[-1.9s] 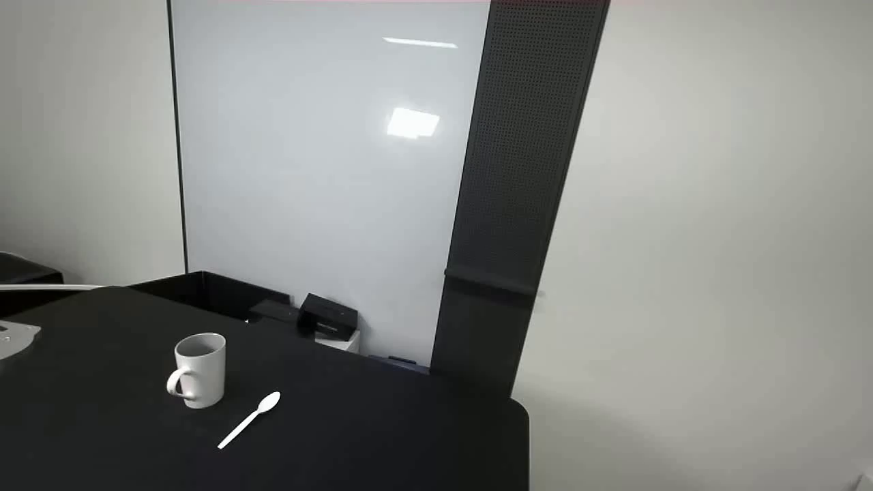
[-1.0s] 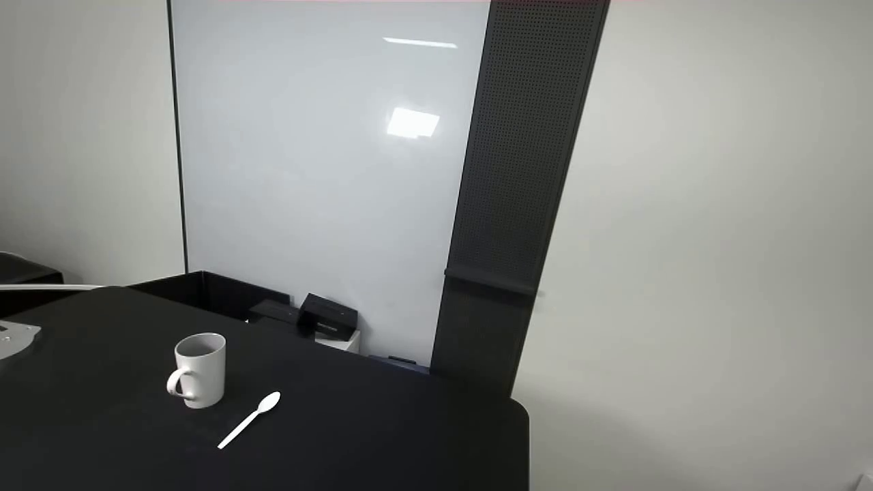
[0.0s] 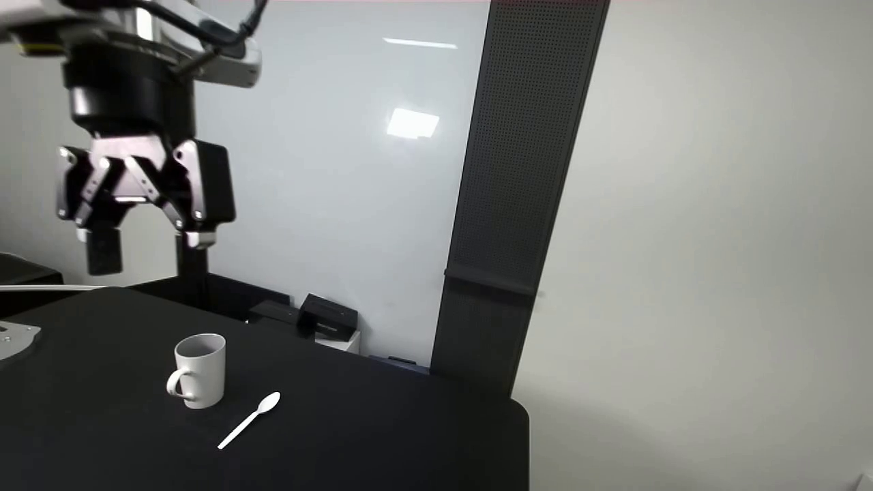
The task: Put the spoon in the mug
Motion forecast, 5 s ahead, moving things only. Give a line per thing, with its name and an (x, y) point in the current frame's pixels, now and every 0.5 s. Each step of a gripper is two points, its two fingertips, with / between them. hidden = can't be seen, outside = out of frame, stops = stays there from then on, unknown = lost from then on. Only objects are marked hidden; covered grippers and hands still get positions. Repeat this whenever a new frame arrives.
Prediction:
gripper: (191, 276)/(111, 271) (296, 284)/(235, 276) (294, 291)/(240, 278) (295, 289)/(241, 276) (285, 313)/(234, 301) (271, 324)/(224, 312) (251, 345)/(212, 329) (242, 369)/(205, 352) (242, 376)/(206, 359) (244, 377)/(208, 360) (260, 381)/(226, 365)

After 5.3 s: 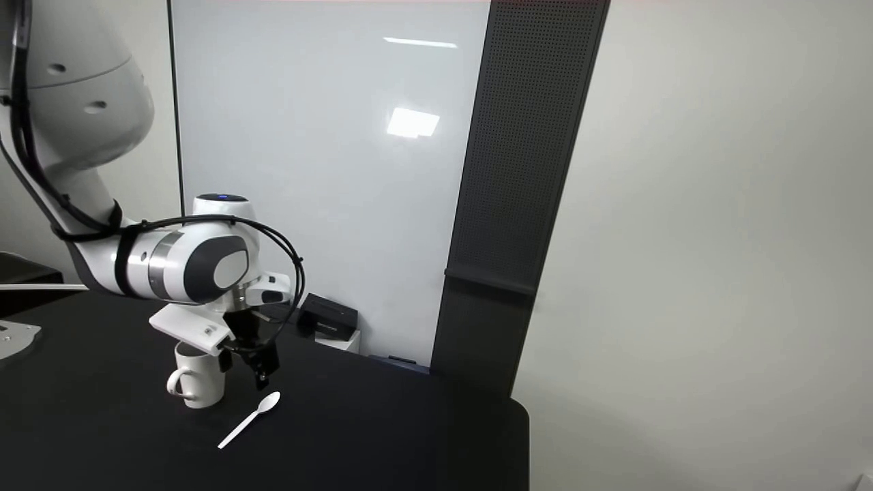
white plastic spoon: (252, 416) (252, 416) (252, 416) (252, 416) (252, 416) (252, 416) (257, 413) (263, 407) (276, 389) (279, 359) (248, 330)
gripper: (261, 386)/(228, 370) (255, 408)/(222, 392) (254, 419)/(221, 402) (253, 425)/(222, 407) (251, 431)/(220, 411) (249, 438)/(221, 419) (245, 432)/(233, 424) (247, 427)/(242, 423) (272, 400)/(267, 397) (275, 369)/(272, 366) (239, 337)/(238, 334)

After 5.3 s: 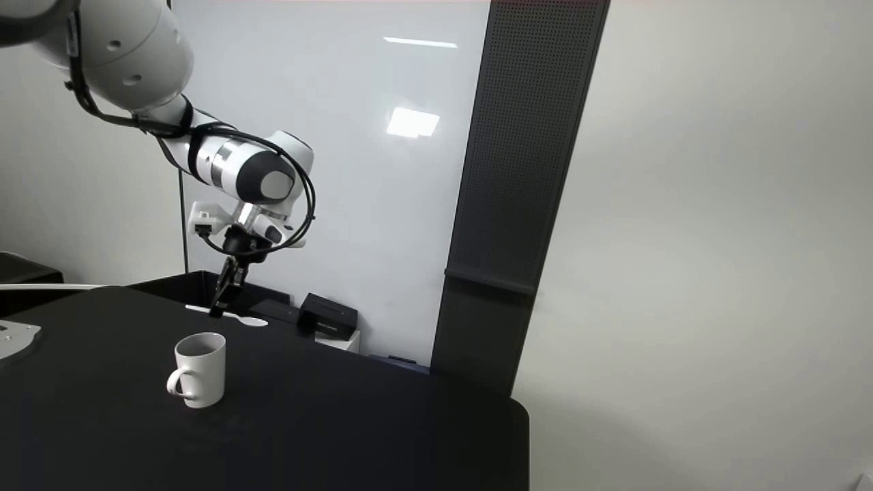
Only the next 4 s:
white plastic spoon: (232, 315) (213, 316) (194, 317) (189, 325) (194, 350) (196, 369) stops
gripper: (216, 318)/(217, 314) (184, 308)/(186, 305) (174, 311)/(177, 308) (173, 317)/(177, 314) (177, 333)/(185, 326) (181, 320)/(196, 300) (213, 307)/(212, 283) (261, 298)/(242, 280) (285, 287)/(258, 275)

